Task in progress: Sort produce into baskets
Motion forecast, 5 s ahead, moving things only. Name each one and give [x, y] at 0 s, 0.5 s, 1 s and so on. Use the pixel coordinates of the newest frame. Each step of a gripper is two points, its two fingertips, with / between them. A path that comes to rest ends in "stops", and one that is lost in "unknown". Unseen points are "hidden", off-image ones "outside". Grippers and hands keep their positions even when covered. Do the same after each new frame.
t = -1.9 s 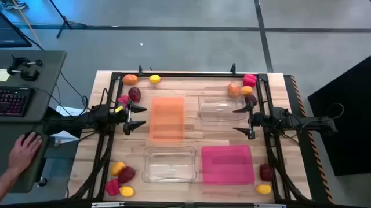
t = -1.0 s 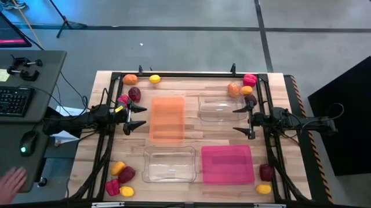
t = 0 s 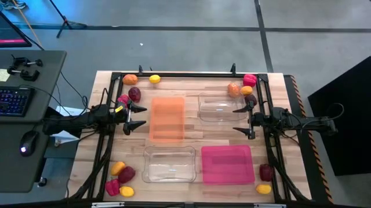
robot's right gripper: [233, 127]/[232, 112] [233, 127]/[232, 112] [233, 127]/[232, 112] [233, 127]/[232, 112] [290, 97]/[275, 85] [220, 64]/[230, 60] [227, 70]/[240, 68] [227, 84]/[238, 80] [228, 85]/[240, 83] [226, 89]/[238, 87] [225, 89]/[231, 87]

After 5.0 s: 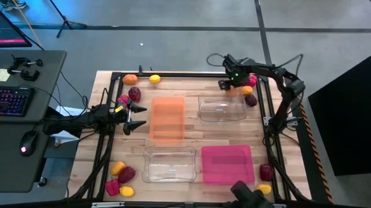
bumpy orange fruit: [231, 90] [223, 91] [230, 106] [230, 113] [224, 113] [218, 113] stops
robot's left gripper: [147, 110]/[146, 122] [147, 110]/[146, 122] [147, 110]/[146, 122] [147, 110]/[146, 122] [147, 110]/[146, 122] [147, 110]/[146, 121] [134, 81]/[135, 86] [144, 78]/[152, 79] [135, 76]/[146, 74] [128, 73]/[139, 69] [126, 77]/[138, 73]
robot's right gripper: [225, 89]/[231, 87] [219, 94]/[223, 90] [224, 105]/[230, 101] [222, 110]/[228, 106] [216, 103]/[226, 99] [207, 77]/[217, 75] [207, 76]/[216, 74] [210, 74]/[219, 71] stops

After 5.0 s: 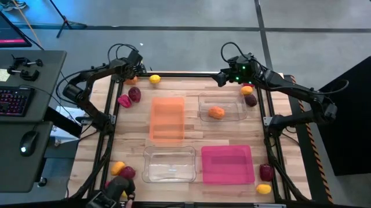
bumpy orange fruit: [130, 80] [131, 80] [132, 80] [137, 81] [136, 81] [136, 80] [136, 80] [137, 81] [137, 81] stops
robot's left gripper: [126, 77]/[138, 73] [124, 74]/[135, 70] [128, 77]/[139, 73] [133, 85]/[144, 83] [133, 79]/[145, 78] [132, 76]/[144, 72] [127, 80]/[137, 74] [130, 84]/[139, 77] [132, 85]/[142, 80] [134, 83]/[144, 77] [136, 83]/[144, 79]

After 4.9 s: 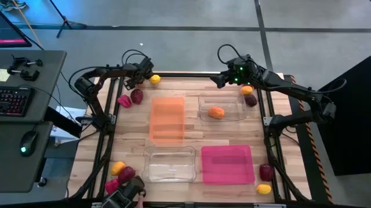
bumpy orange fruit: [216, 113] [216, 113] [216, 113] [216, 113] [216, 113] [216, 113] [222, 113] [227, 115] stops
bumpy orange fruit: [137, 80] [144, 71] [172, 81] [202, 93] [210, 94] hidden [214, 113] stops
robot's left gripper: [135, 83]/[144, 78] [137, 75]/[144, 73] [180, 83]/[183, 87] [207, 95]/[211, 103] [211, 95]/[215, 102] [210, 94]/[215, 103] [202, 85]/[208, 96] [186, 63]/[191, 77] [184, 58]/[190, 72] stops
robot's right gripper: [211, 78]/[220, 74] [210, 79]/[220, 74] [208, 70]/[215, 63] [218, 62]/[223, 55] [218, 63]/[224, 56] [218, 64]/[224, 56] [220, 64]/[226, 55] [224, 114]/[227, 108] [247, 160]/[252, 149] [262, 196]/[265, 180] [259, 199]/[262, 184]

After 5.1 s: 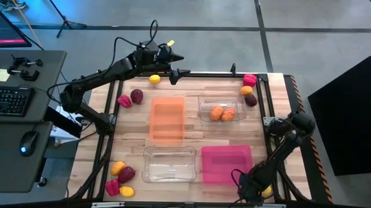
yellow lemon: [265, 190] [266, 189] [268, 188] [269, 187] hidden [224, 179] [228, 179] stops
robot's left gripper: [184, 58]/[190, 70] [182, 56]/[190, 68] [173, 41]/[182, 55] [174, 54]/[177, 70] [171, 71]/[172, 84] [160, 69]/[164, 81] [165, 71]/[171, 80] [169, 78]/[174, 86] stops
robot's right gripper: [260, 198]/[263, 183] [261, 195]/[263, 183] [264, 193]/[265, 186] [255, 184]/[257, 177] [233, 176]/[236, 169] [224, 167]/[228, 156] [234, 90]/[246, 89] [243, 86]/[252, 92] [243, 85]/[251, 93] [242, 88]/[250, 95] [244, 92]/[250, 95]

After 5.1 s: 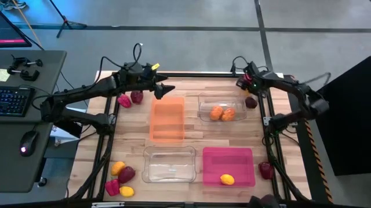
yellow-orange mango: [246, 91] [237, 84] [233, 138] [232, 156] [225, 166] [209, 166] stops
robot's left gripper: [168, 77]/[174, 86] [167, 66]/[174, 74] [166, 64]/[173, 72] [166, 65]/[173, 73] [166, 66]/[173, 73] [154, 56]/[165, 62] [147, 72]/[158, 80] stops
robot's right gripper: [244, 89]/[250, 92] [232, 88]/[236, 88] [229, 145]/[232, 143] [229, 161]/[234, 158] [229, 170]/[236, 164] [224, 162]/[229, 159] [209, 124]/[212, 122] [205, 102]/[207, 99] [205, 89]/[209, 86] [198, 83]/[204, 77] [198, 82]/[205, 77]

